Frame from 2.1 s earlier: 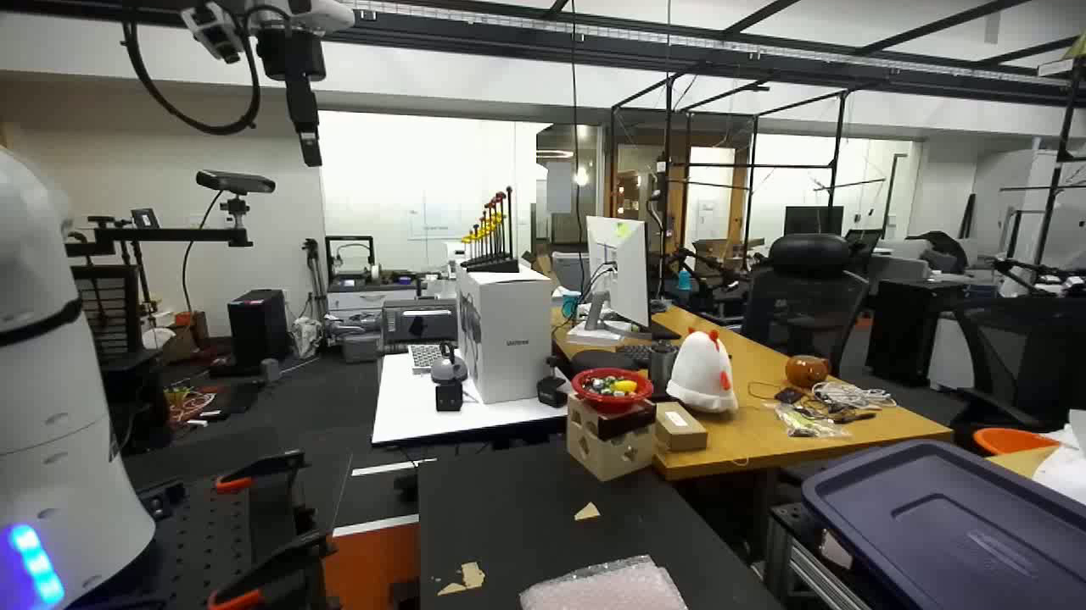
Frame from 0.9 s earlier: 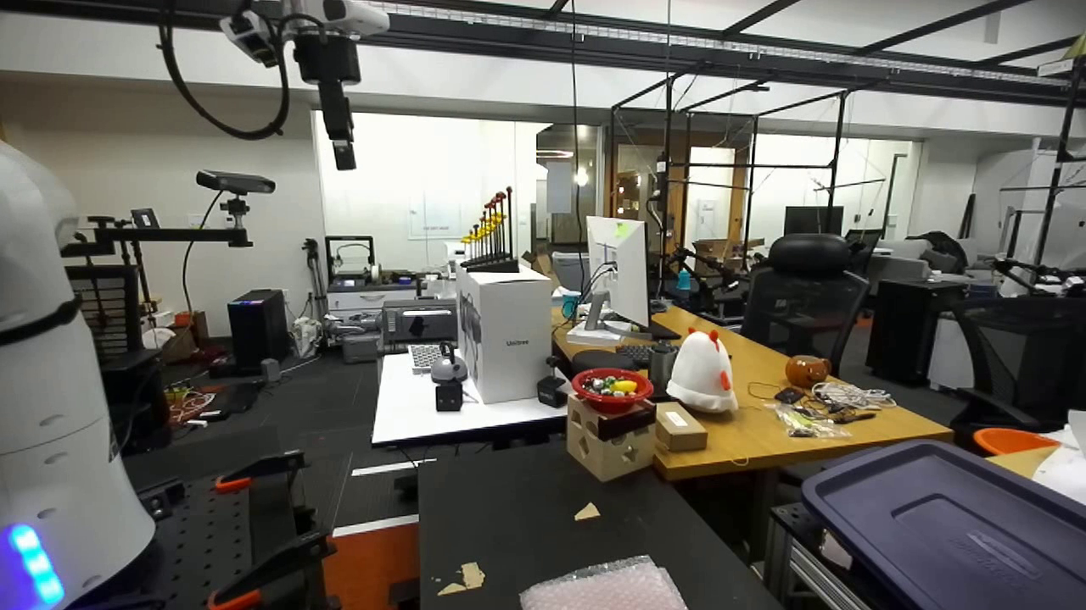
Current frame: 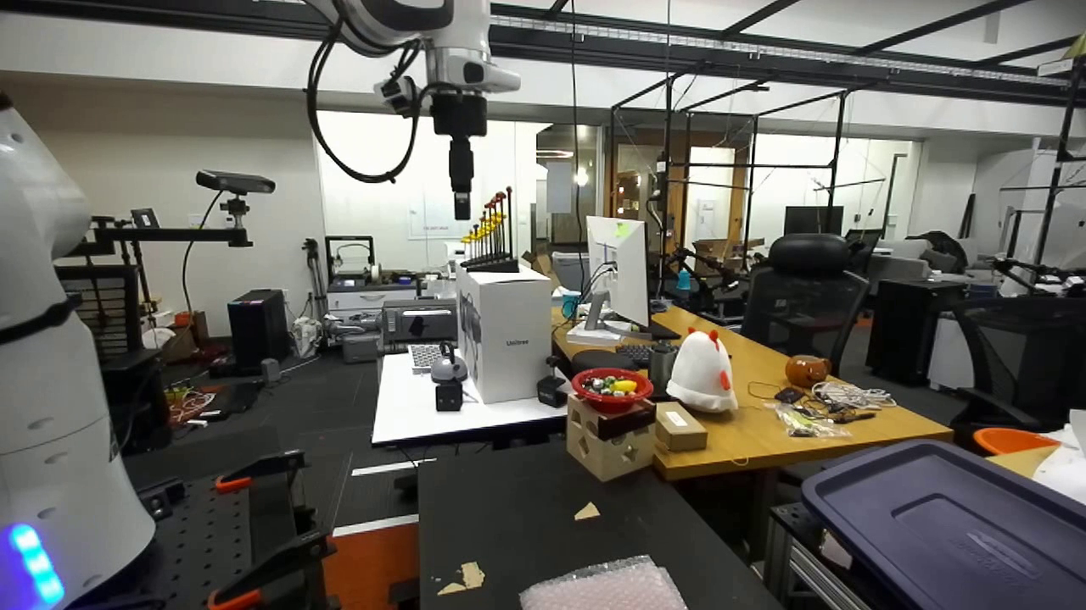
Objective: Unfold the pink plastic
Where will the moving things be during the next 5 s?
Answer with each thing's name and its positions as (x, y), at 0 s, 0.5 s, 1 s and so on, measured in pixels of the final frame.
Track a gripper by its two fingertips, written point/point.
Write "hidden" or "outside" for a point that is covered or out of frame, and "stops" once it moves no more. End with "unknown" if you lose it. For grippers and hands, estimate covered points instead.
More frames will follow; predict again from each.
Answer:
gripper: (465, 219)/(464, 212) (505, 256)/(506, 248) (523, 312)/(530, 297) (526, 371)/(544, 348) (521, 434)/(554, 410) (508, 490)/(553, 471) (490, 523)/(543, 513) (478, 553)/(534, 549) (498, 555)/(555, 551) (505, 563)/(562, 559) (494, 582)/(552, 582)

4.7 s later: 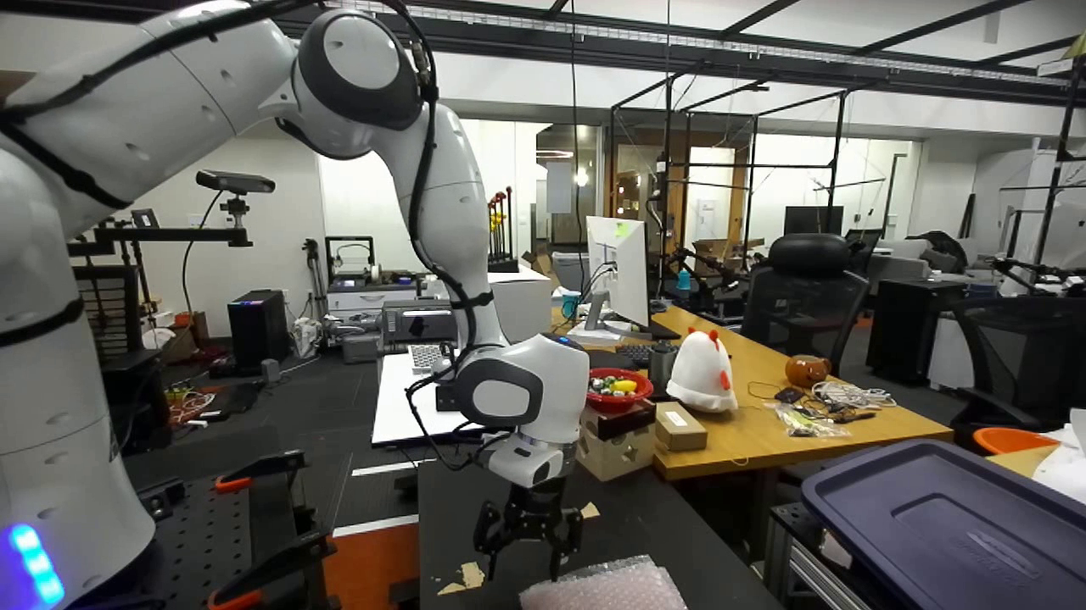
gripper: (495, 577)/(553, 576) (498, 578)/(556, 578) (502, 580)/(559, 578) (506, 600)/(549, 599) (532, 598)/(542, 597) (550, 590)/(550, 590) (582, 541)/(582, 541) (571, 546)/(595, 540) (552, 584)/(608, 574) (568, 588)/(607, 581) (585, 589)/(590, 588)

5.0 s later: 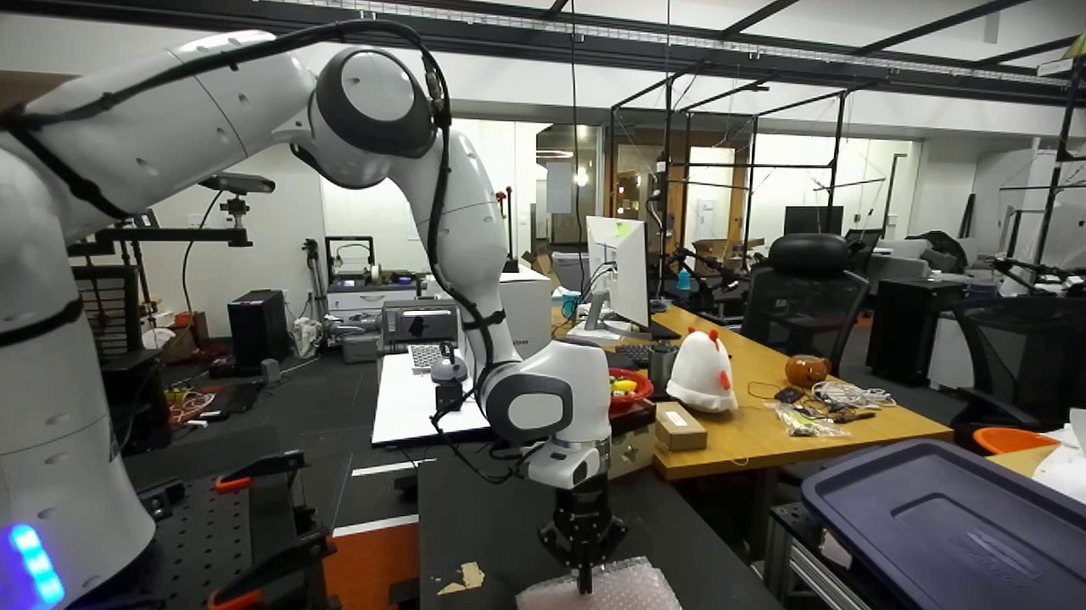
pink bubble wrap: (602, 598) (602, 598) (602, 599) (605, 599) (613, 594) (638, 549) (634, 468) (618, 436) (622, 474) (616, 482) (605, 473)
gripper: (585, 589)/(590, 588) (591, 577)/(603, 574) (560, 589)/(604, 580) (561, 597)/(604, 588) (584, 594)/(596, 591) (615, 520)/(618, 519) (579, 407)/(581, 406) (568, 370)/(570, 369) (587, 401)/(589, 400) (573, 393)/(575, 392) (566, 372)/(568, 372)

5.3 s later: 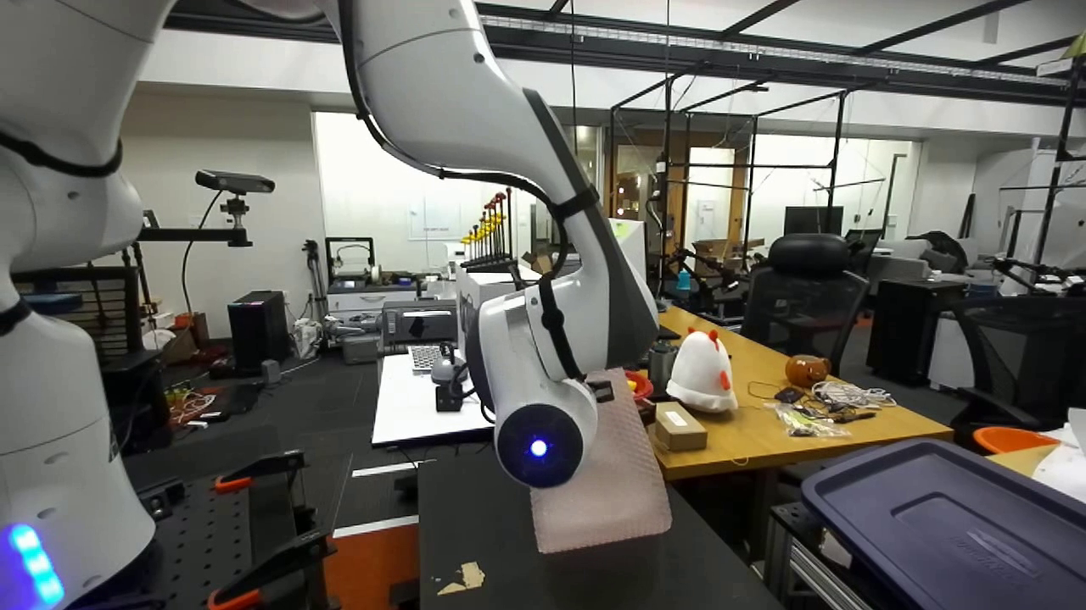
pink bubble wrap: (597, 468) (597, 522) (597, 534) (588, 543) (577, 551) (609, 478) (614, 447) (612, 516) (621, 534) stops
gripper: (569, 394)/(572, 394) (571, 439)/(573, 439) (566, 446)/(569, 446) (556, 480)/(559, 480) (557, 472)/(560, 472) (569, 392)/(571, 391) (560, 380)/(571, 376) (536, 434)/(582, 423) (523, 435)/(579, 414) (524, 392)/(572, 370) (529, 386)/(575, 364)

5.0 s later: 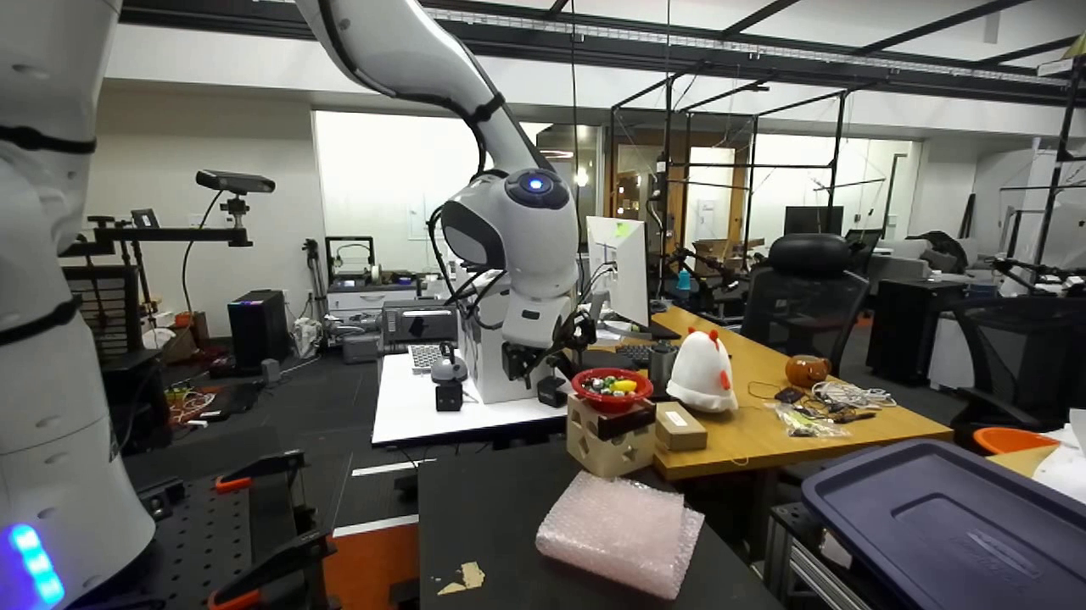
gripper: (529, 386)/(575, 364) (529, 387)/(574, 365) (529, 387)/(574, 365) (529, 387)/(574, 365) (526, 384)/(570, 361) (542, 385)/(587, 367) (552, 422)/(599, 414) (554, 455)/(600, 450) (557, 482)/(601, 475) (570, 477)/(607, 469) (581, 477)/(605, 471)

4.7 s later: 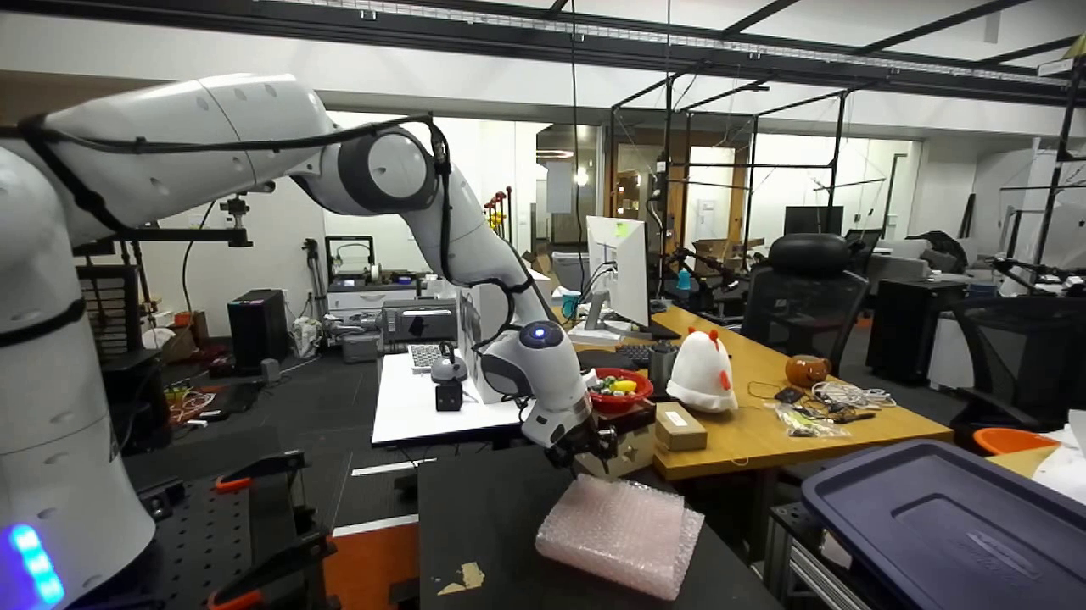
gripper: (577, 476)/(606, 470) (577, 481)/(609, 473) (575, 500)/(618, 489) (587, 493)/(614, 485) (602, 485)/(605, 484) (608, 483)/(609, 483) (598, 481)/(612, 478) (566, 476)/(603, 466) (565, 485)/(606, 470) (571, 491)/(611, 476) (584, 488)/(623, 472)

